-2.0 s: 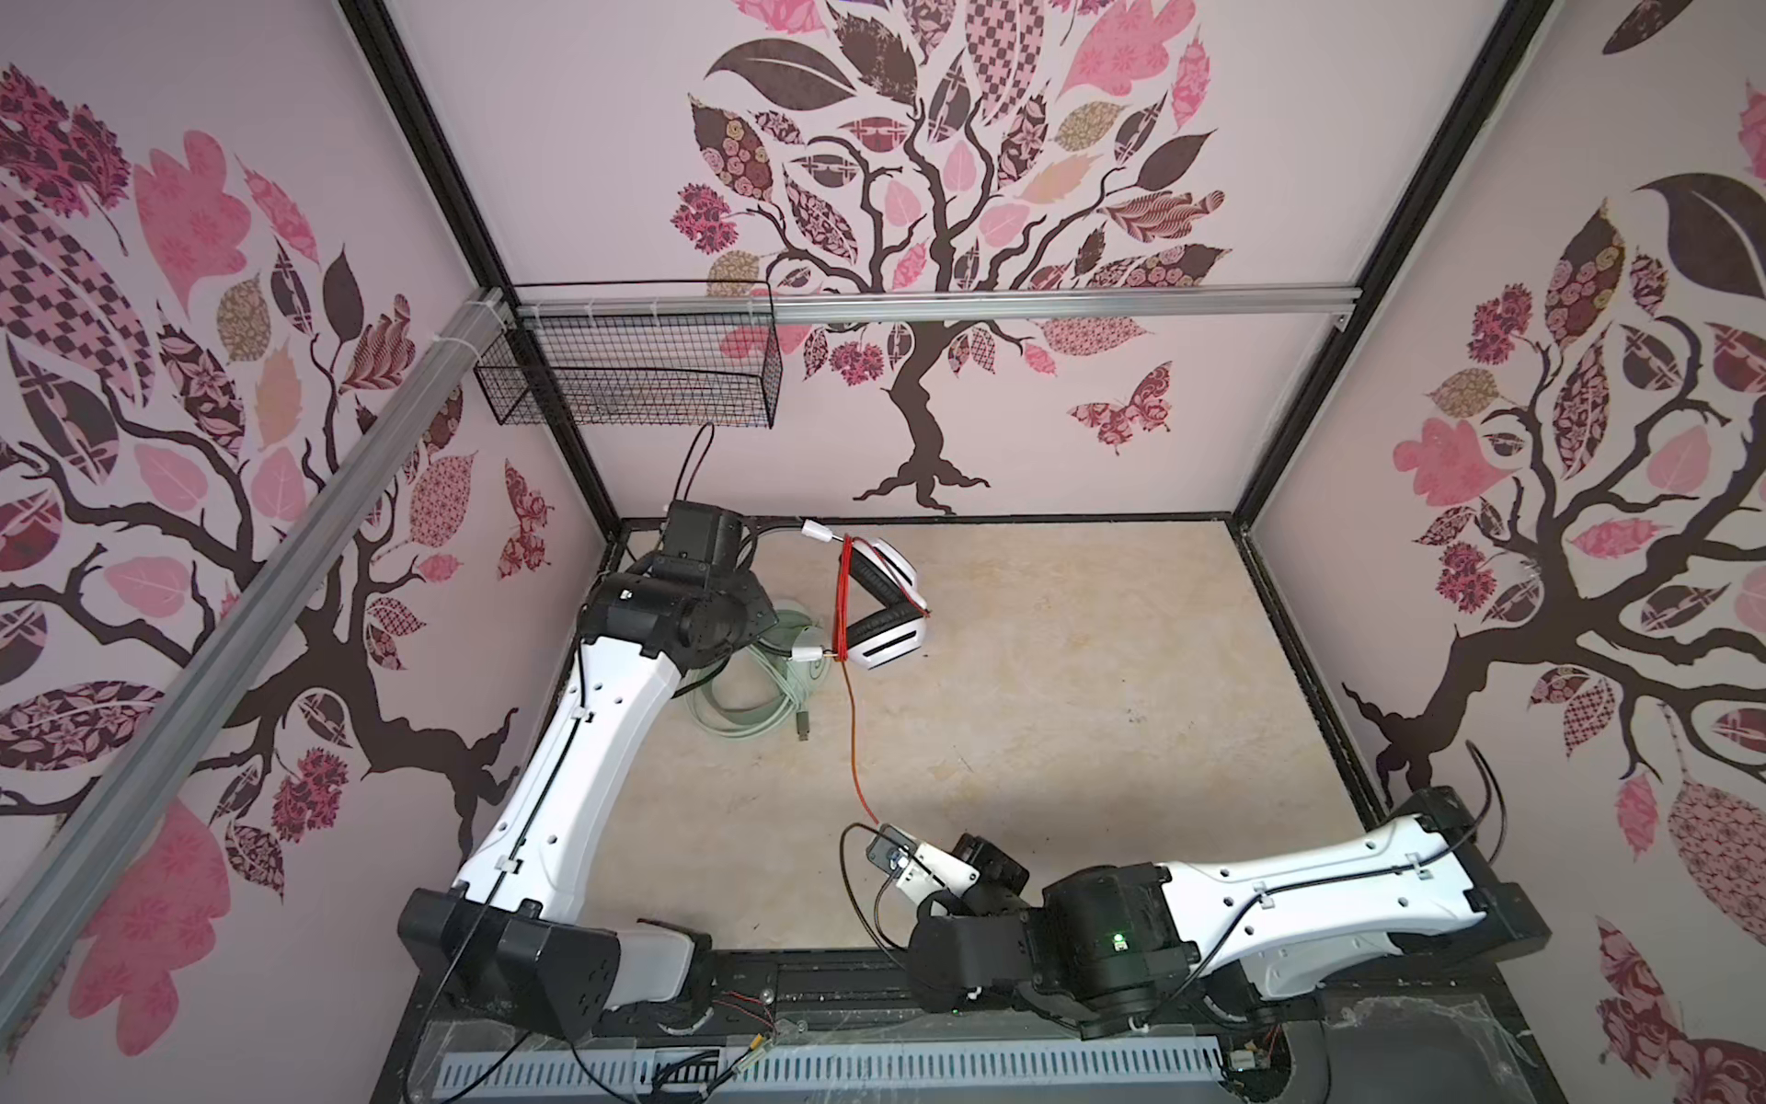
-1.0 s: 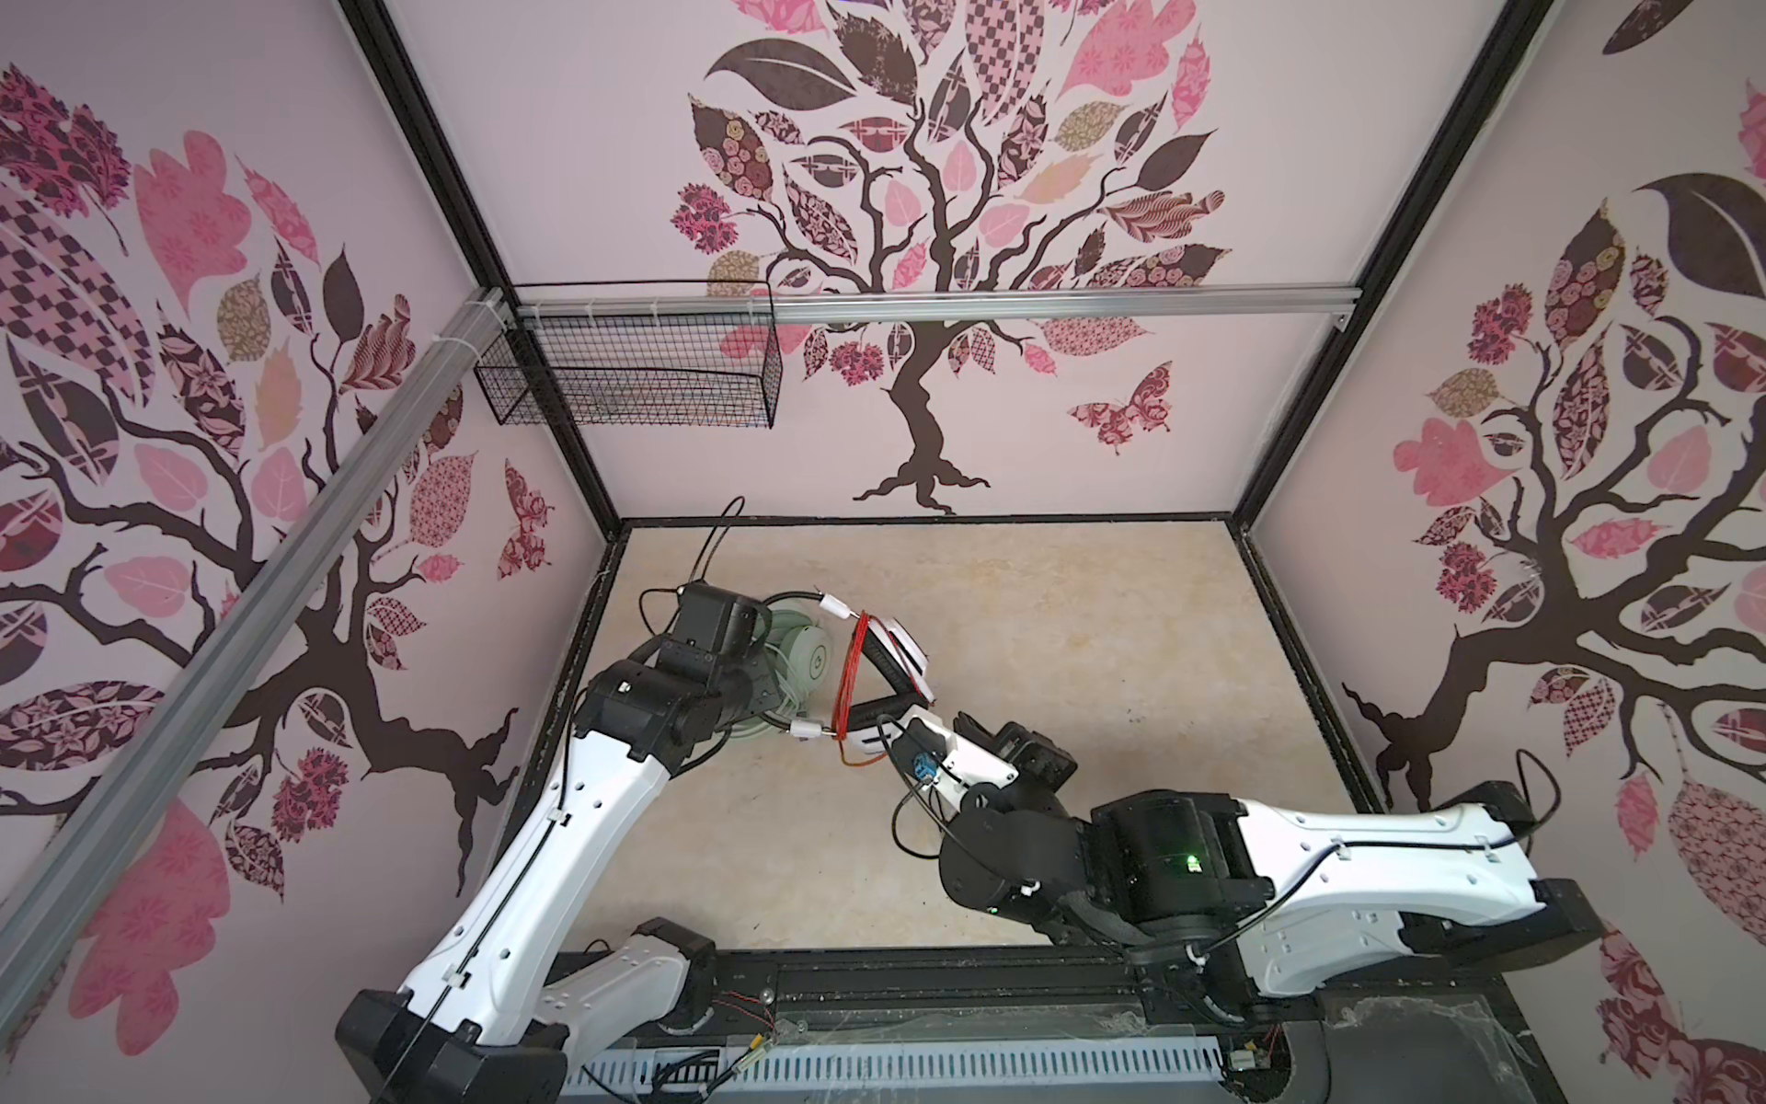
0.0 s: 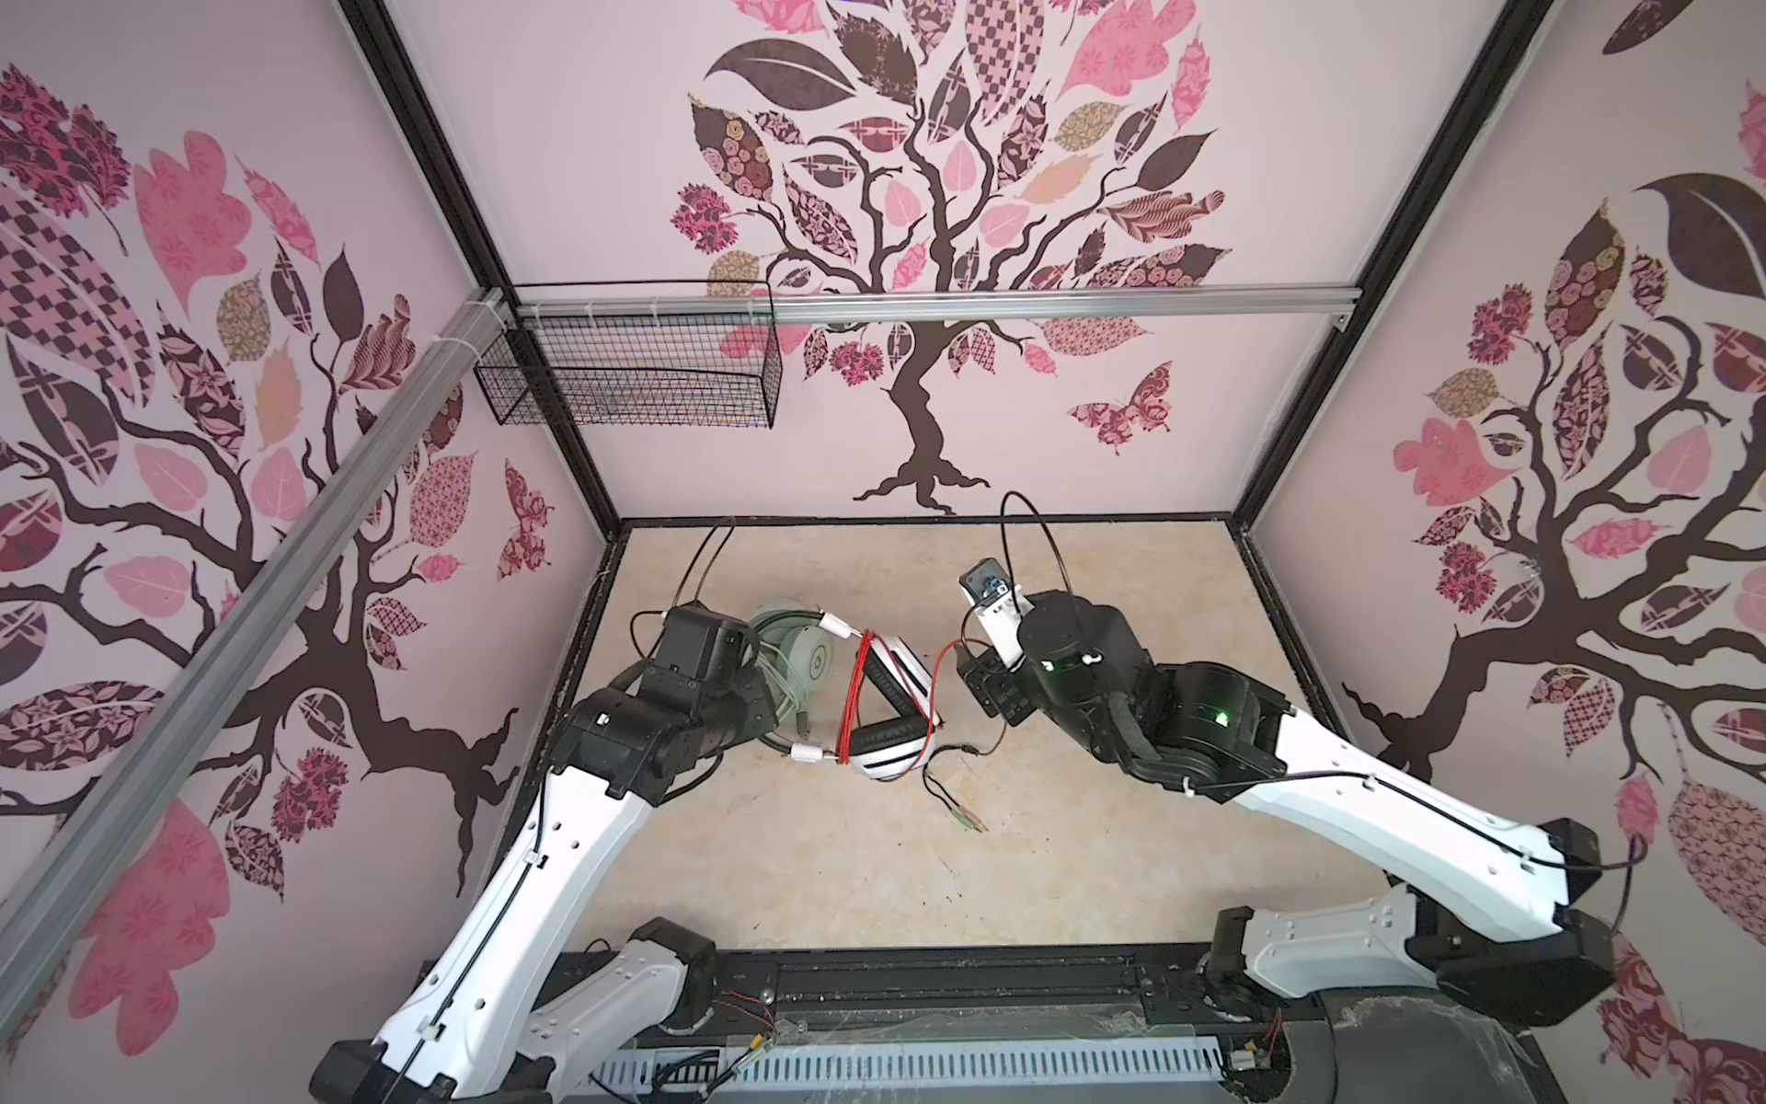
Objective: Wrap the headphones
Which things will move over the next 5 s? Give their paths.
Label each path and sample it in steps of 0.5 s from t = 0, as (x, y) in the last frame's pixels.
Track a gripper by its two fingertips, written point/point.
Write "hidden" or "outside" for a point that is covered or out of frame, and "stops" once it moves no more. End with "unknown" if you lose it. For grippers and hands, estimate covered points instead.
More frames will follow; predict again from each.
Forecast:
white and black headphones with red cable: (875, 704) (878, 704) (870, 698) (866, 698) (862, 696) (858, 696) (860, 694) (883, 679) (888, 646) (878, 638) (895, 632)
robot's left gripper: (755, 704)/(756, 704) (758, 705)/(759, 704) (747, 695)/(748, 694) (751, 687)/(752, 686) (748, 689)/(749, 688) (745, 690)/(746, 690) (744, 690)/(745, 690) (767, 685)/(768, 684) (778, 665)/(779, 664) stops
robot's right gripper: (957, 648)/(1011, 602) (903, 679)/(951, 627) (998, 783)/(1038, 758) (1011, 850)/(1043, 836) (991, 853)/(1011, 841) (986, 850)/(994, 845) (999, 843)/(1000, 843) (1009, 817)/(1011, 816) (971, 849)/(972, 847) (932, 876)/(933, 874) (913, 885)/(915, 882)

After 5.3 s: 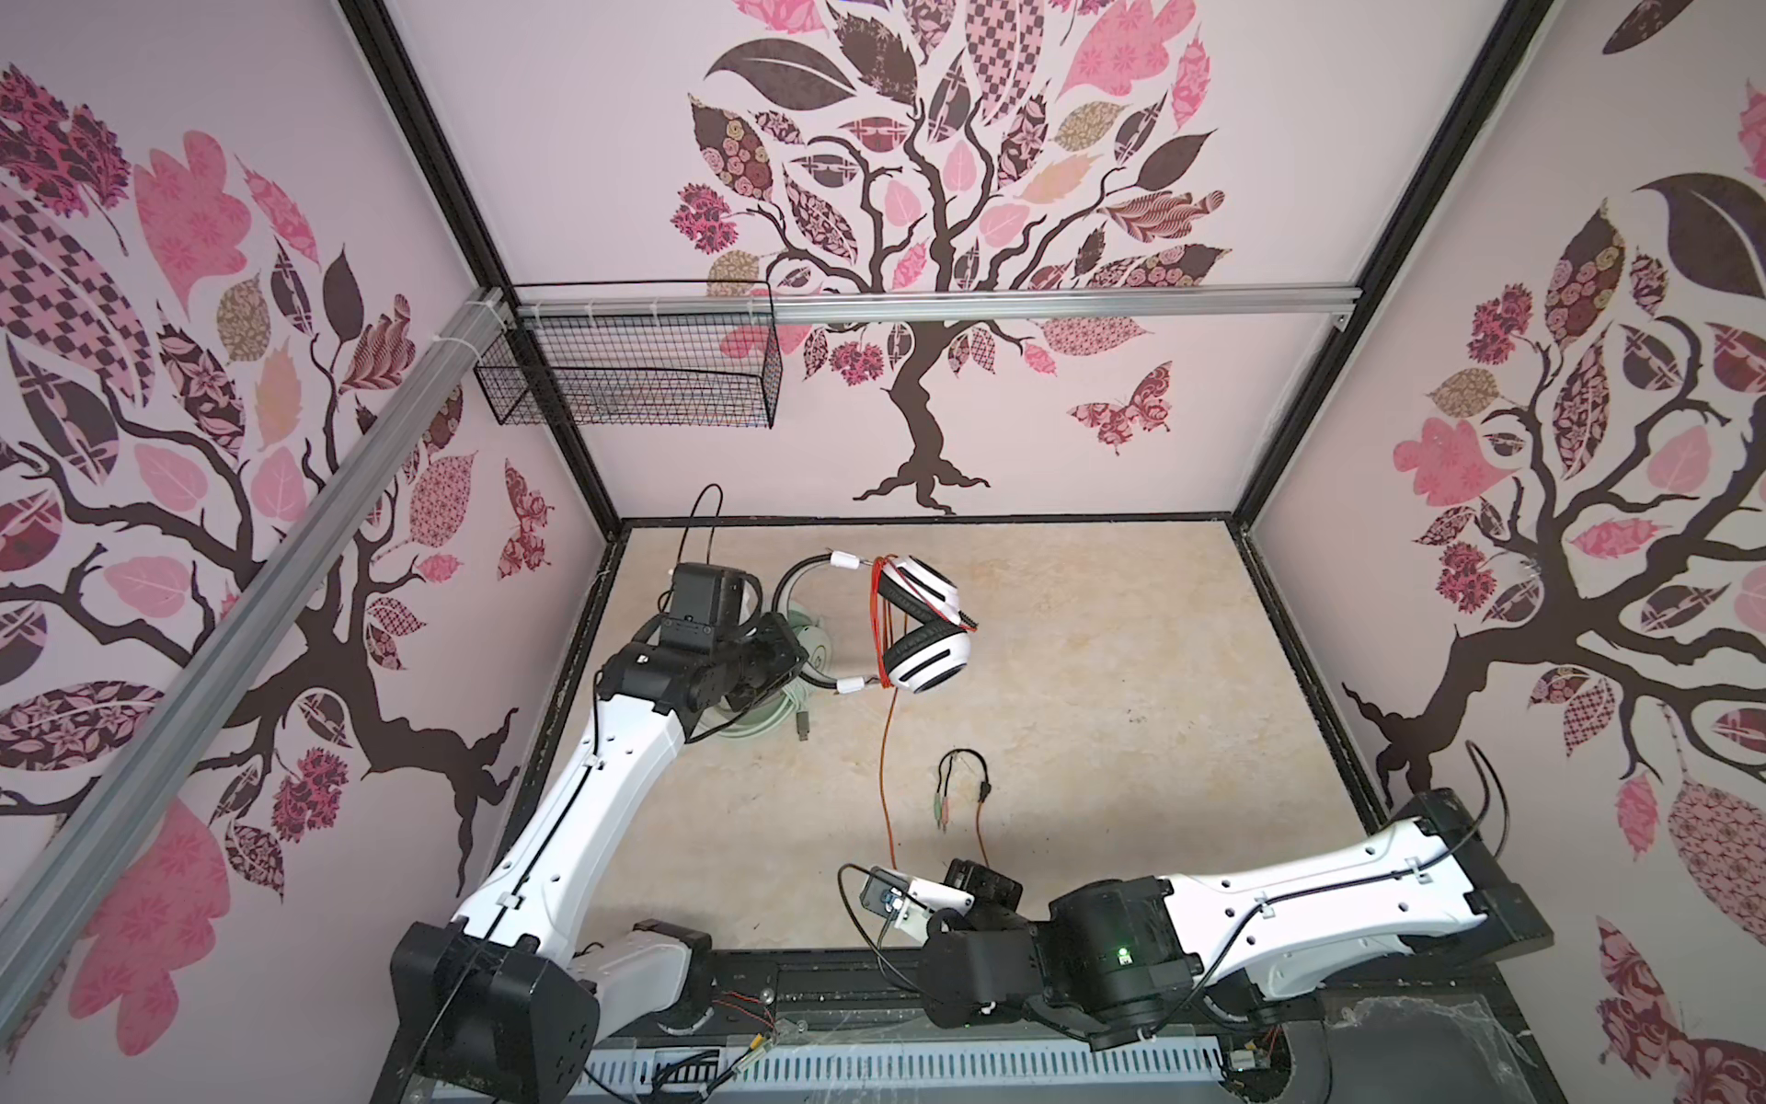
white and black headphones with red cable: (905, 629) (915, 623) (897, 634) (873, 646) (865, 657) (884, 678) (911, 704) (921, 711) (927, 712) (926, 714) (921, 700)
robot's left gripper: (805, 656)/(806, 655) (828, 639)/(828, 639) (785, 640)/(786, 640) (746, 657)/(747, 657) (744, 659)/(745, 658) (752, 663)/(753, 663) (796, 673)/(797, 673) (806, 677)/(807, 677) (816, 678)/(817, 678) (815, 686)/(816, 686) (803, 661)/(804, 661)
robot's right gripper: (913, 899)/(914, 896) (895, 960)/(895, 957) (898, 969)/(899, 966) (876, 962)/(877, 959) (933, 816)/(934, 813) (945, 703)/(947, 701) (970, 613)/(973, 611) (1005, 584)/(1007, 582) (992, 585)/(994, 583) (972, 619)/(977, 615) (973, 663)/(984, 653)

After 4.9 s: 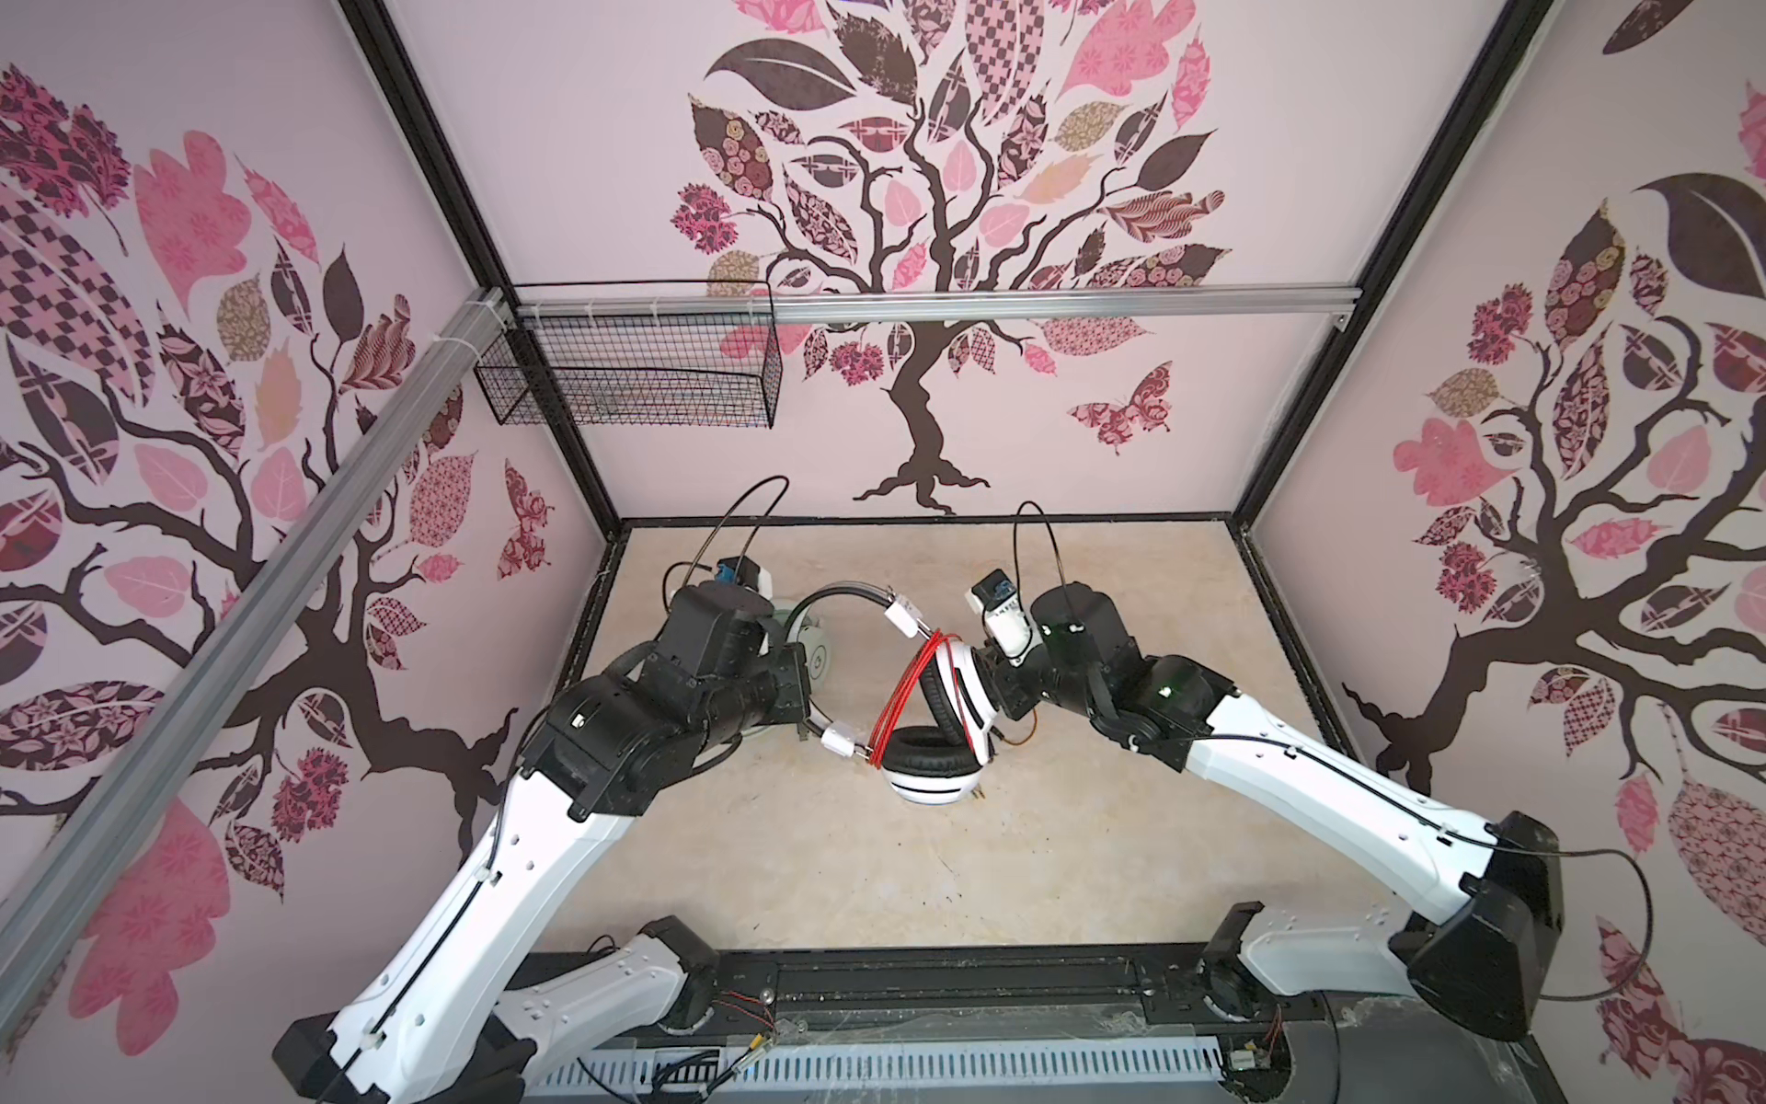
white and black headphones with red cable: (919, 707) (933, 656) (947, 607) (961, 558) (974, 514) (971, 530) (966, 552) stops
robot's left gripper: (801, 667)/(802, 667) (807, 619)/(808, 618) (807, 575)/(808, 575) (820, 500)/(821, 500) (829, 481)/(830, 481) (831, 518)/(832, 517) (827, 522)/(828, 522) stops
robot's right gripper: (973, 657)/(984, 647) (974, 674)/(985, 665) (1009, 704)/(1025, 692) (1021, 785)/(1041, 774) (1006, 781)/(1034, 767) (1009, 780)/(1043, 768) (1000, 787)/(1034, 779) (980, 779)/(1014, 782) (945, 736)/(980, 754) (921, 729)/(955, 750) (929, 730)/(965, 748)

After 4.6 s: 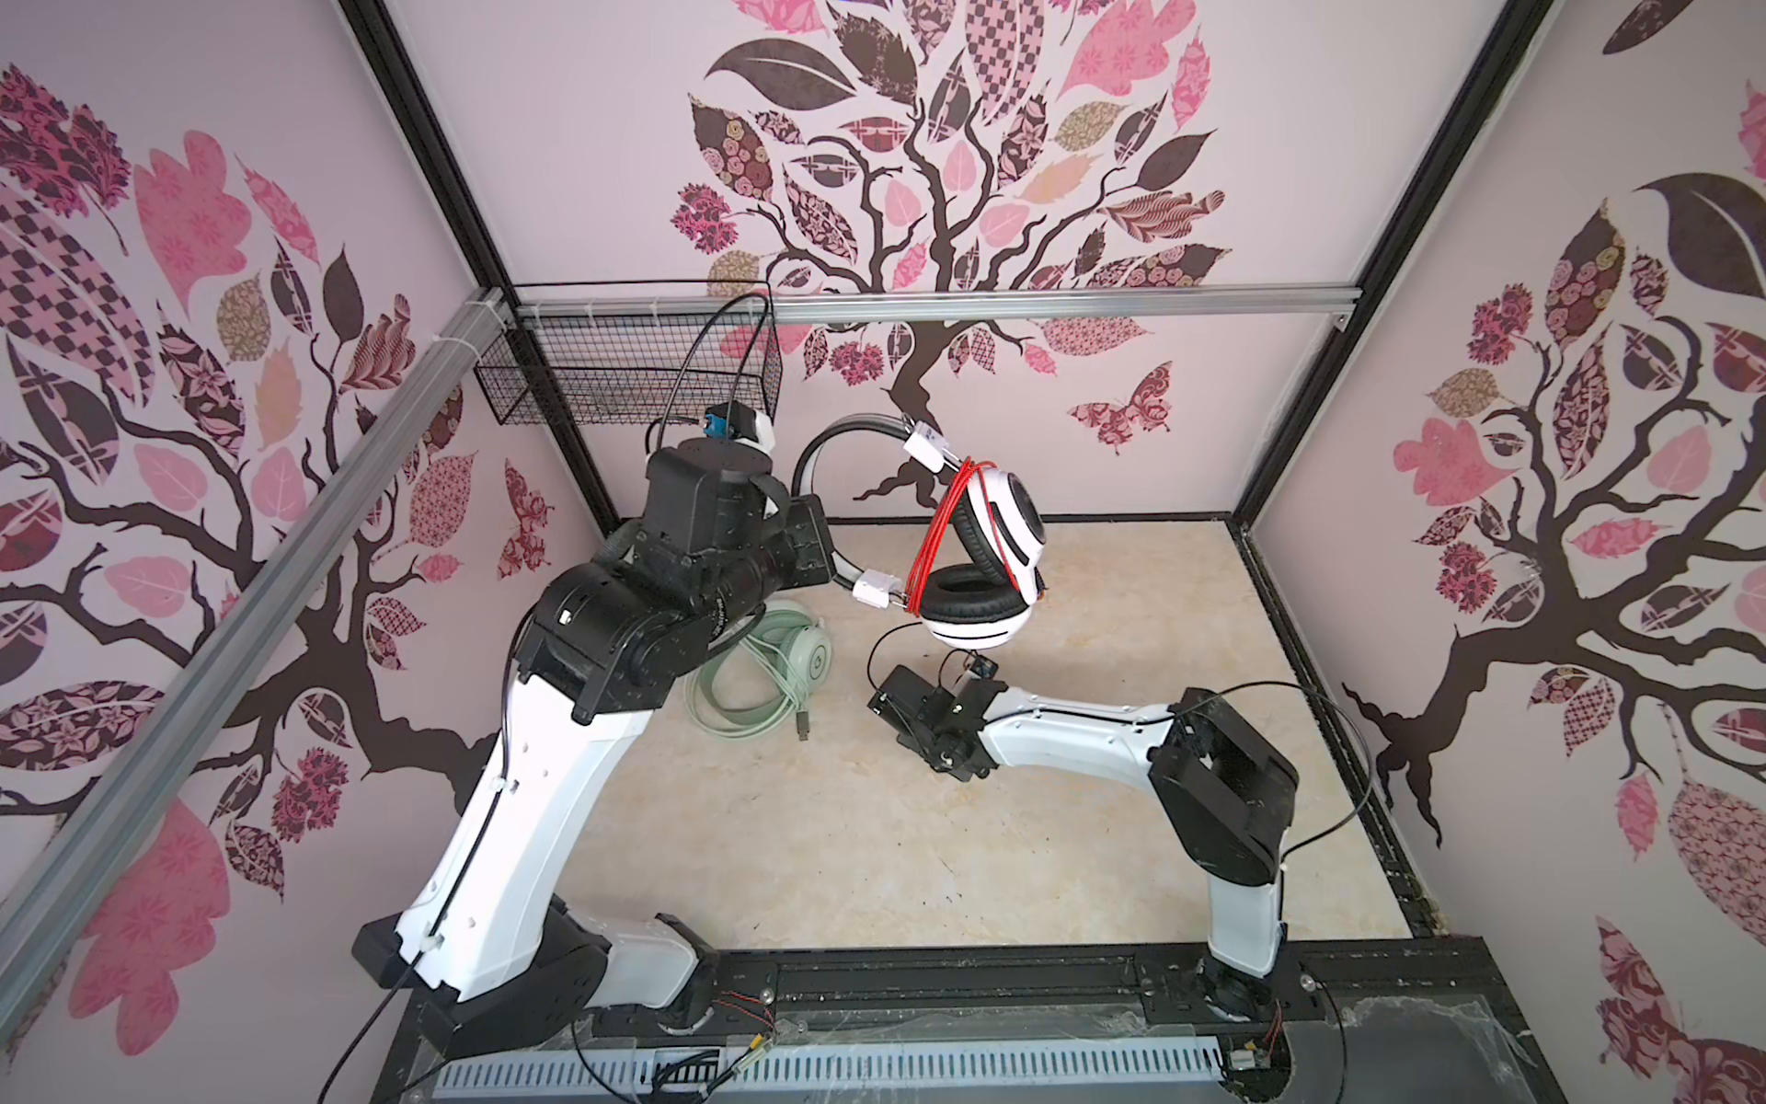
white and black headphones with red cable: (955, 549) (955, 549) (955, 549) (955, 549) (952, 548) (940, 540) (927, 534) (905, 532) (900, 519) (892, 526) (885, 534)
robot's left gripper: (817, 516)/(818, 516) (816, 516)/(817, 516) (816, 516)/(818, 516) (817, 516)/(818, 516) (815, 516)/(816, 516) (800, 512)/(802, 512) (791, 515)/(792, 515) (773, 542)/(774, 541) (779, 537)/(779, 537) (802, 544)/(803, 544) (785, 549)/(785, 549)
robot's right gripper: (920, 726)/(956, 747) (931, 729)/(967, 746) (941, 724)/(967, 734) (961, 724)/(976, 729) (994, 742)/(1000, 744) (1040, 806)/(1045, 805) (1017, 857)/(1022, 855) (986, 891)/(991, 886) (918, 951)/(921, 943) (890, 985)/(893, 976) (889, 1024)/(891, 1014)

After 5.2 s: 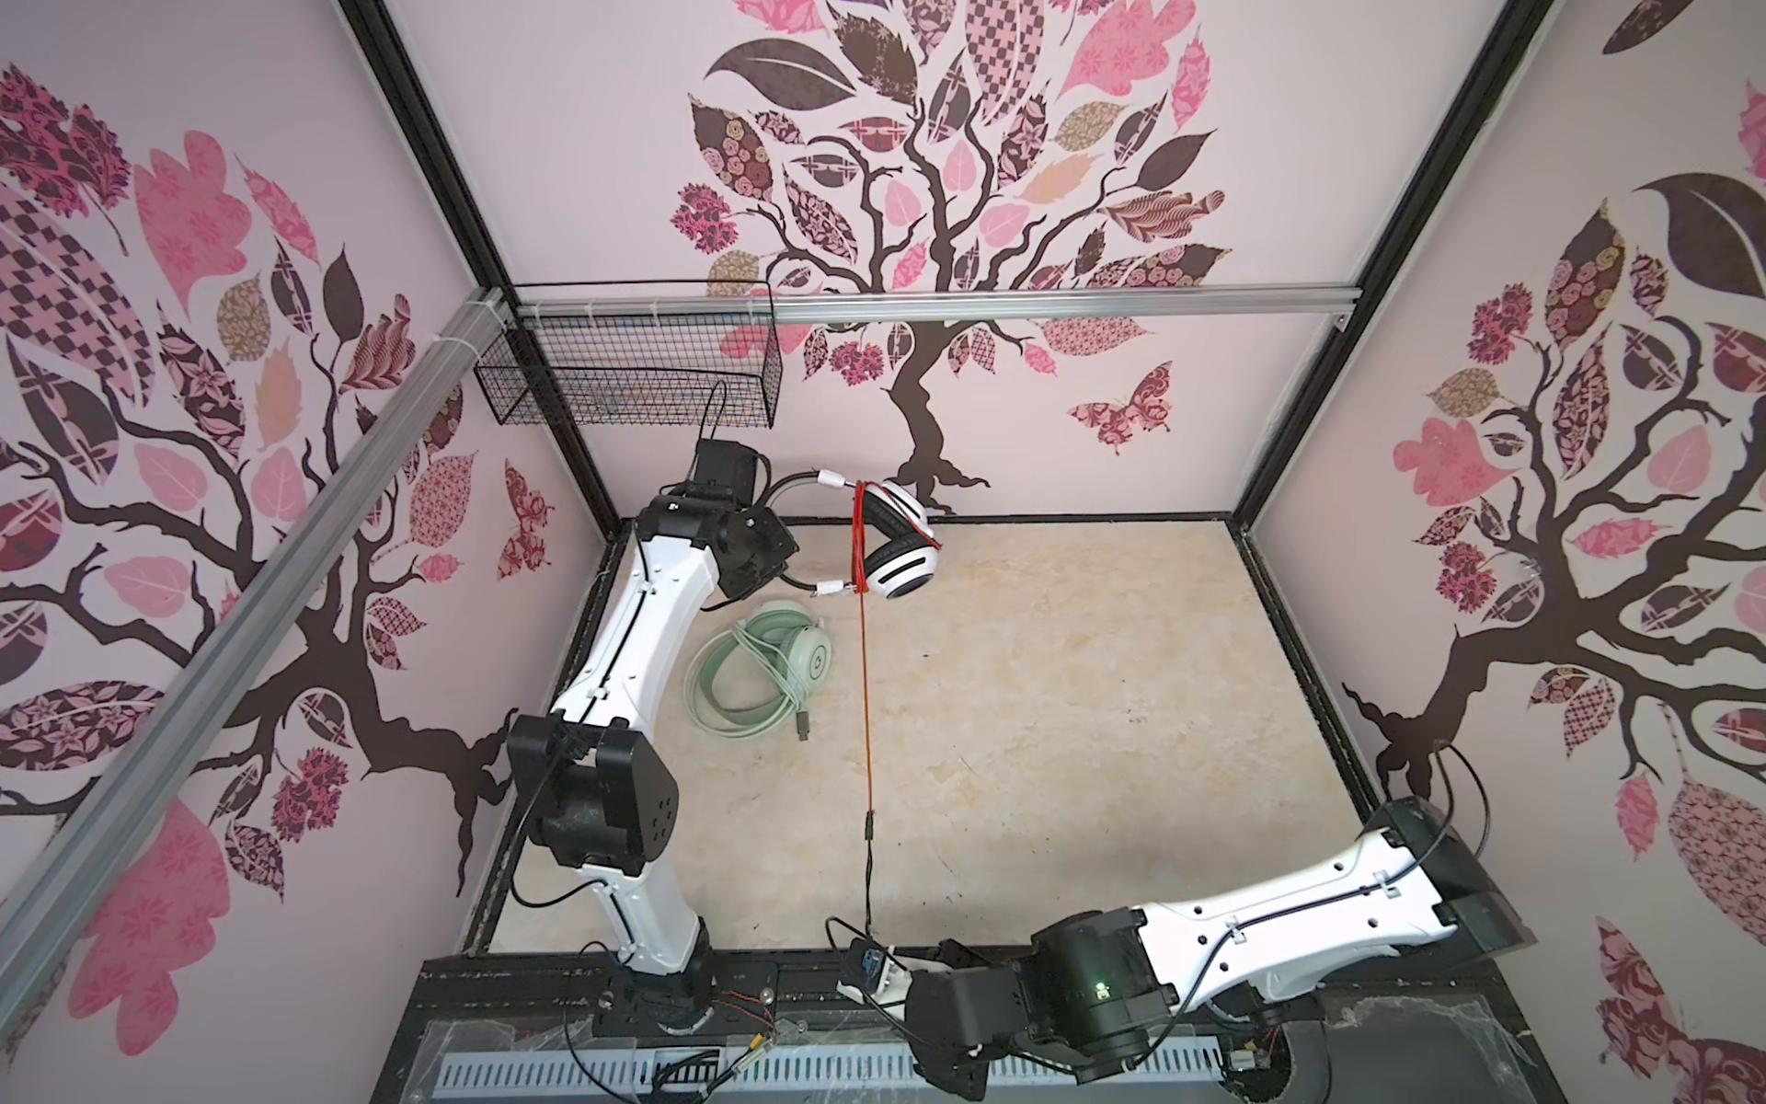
white and black headphones with red cable: (878, 541) (858, 560) (847, 632) (863, 685) (879, 667) (890, 649) (897, 665) (900, 674) (901, 666) (897, 660) (889, 675)
robot's left gripper: (775, 561)/(775, 560) (750, 575)/(751, 574) (741, 645)/(742, 644) (758, 711)/(759, 711) (771, 692)/(771, 692) (769, 658)/(769, 657) (805, 664)/(806, 664) (796, 698)/(797, 697) (794, 680)/(795, 679) (791, 670)/(792, 670) (784, 684)/(785, 683)
robot's right gripper: (897, 1035)/(900, 1025) (936, 987)/(939, 976) (960, 863)/(965, 852) (989, 753)/(996, 743) (980, 747)/(987, 738) (949, 802)/(954, 792) (905, 756)/(911, 744) (921, 711)/(928, 699) (873, 796)/(878, 784) (886, 783)/(892, 771) (897, 748)/(904, 735)

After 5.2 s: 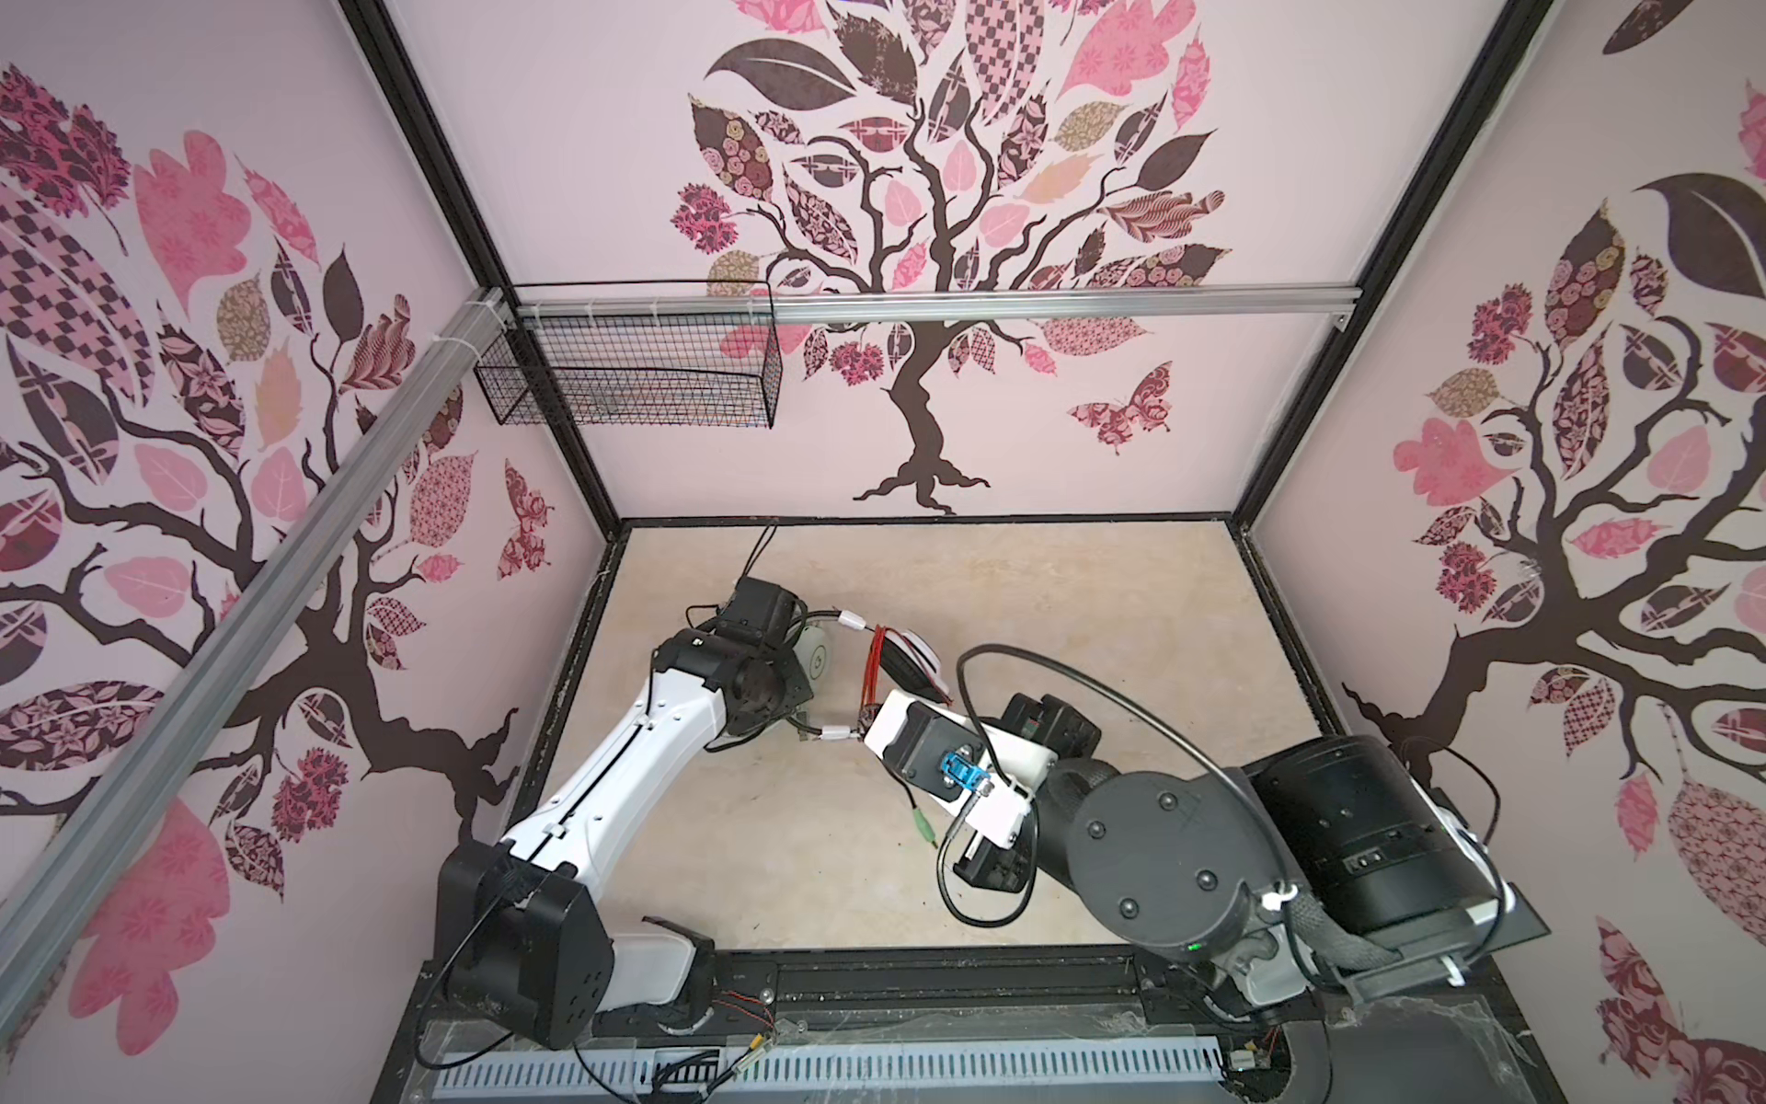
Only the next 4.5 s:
white and black headphones with red cable: (886, 684) (895, 746) (896, 773) (898, 782) (905, 779) (910, 747) (915, 719) stops
robot's left gripper: (783, 701)/(784, 700) (781, 746)/(781, 746) (785, 768)/(786, 767) (786, 770)/(787, 770) (787, 779)/(788, 779) (793, 726)/(794, 726) (791, 701)/(792, 701) stops
robot's right gripper: (904, 729)/(910, 716) (962, 638)/(969, 628) (1046, 542)/(1053, 537) (1028, 528)/(1034, 526) (1006, 583)/(1011, 581) (981, 664)/(1016, 651) (989, 741)/(1019, 717) (987, 752)/(1012, 728) (950, 770)/(974, 738) (921, 737)/(949, 703)

